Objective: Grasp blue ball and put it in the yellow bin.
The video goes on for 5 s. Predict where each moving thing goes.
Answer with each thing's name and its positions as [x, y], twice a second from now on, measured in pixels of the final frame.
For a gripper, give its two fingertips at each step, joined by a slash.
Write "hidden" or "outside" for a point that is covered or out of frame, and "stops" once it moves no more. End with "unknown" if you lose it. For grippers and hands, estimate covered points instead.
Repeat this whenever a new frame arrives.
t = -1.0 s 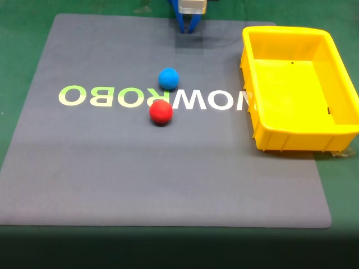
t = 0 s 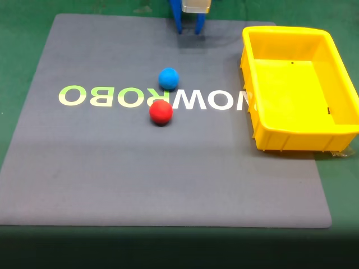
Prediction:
blue ball: [169, 79] [169, 79] [169, 79] [169, 79] [169, 79] [168, 79] [173, 65] [217, 29] [293, 15] [306, 30] [303, 76]
blue robot gripper: [180, 33]/[197, 34] [171, 27]/[201, 29] [156, 40]/[191, 41] [149, 66]/[185, 69] [153, 78]/[186, 80] [156, 81]/[181, 83] [162, 71]/[183, 72] [206, 38]/[228, 39] [282, 26]/[302, 23] [296, 30]/[320, 23] [285, 28]/[321, 14]

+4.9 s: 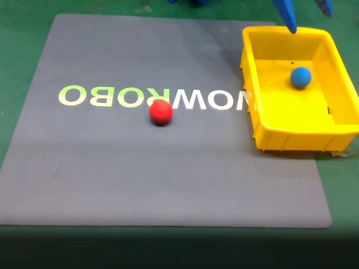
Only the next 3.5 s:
blue ball: [301, 77] [312, 71] stops
blue robot gripper: [294, 32]/[330, 16] [250, 12]/[286, 7] [177, 15]/[184, 15] [175, 23]/[181, 23] [172, 31]/[178, 31] stops

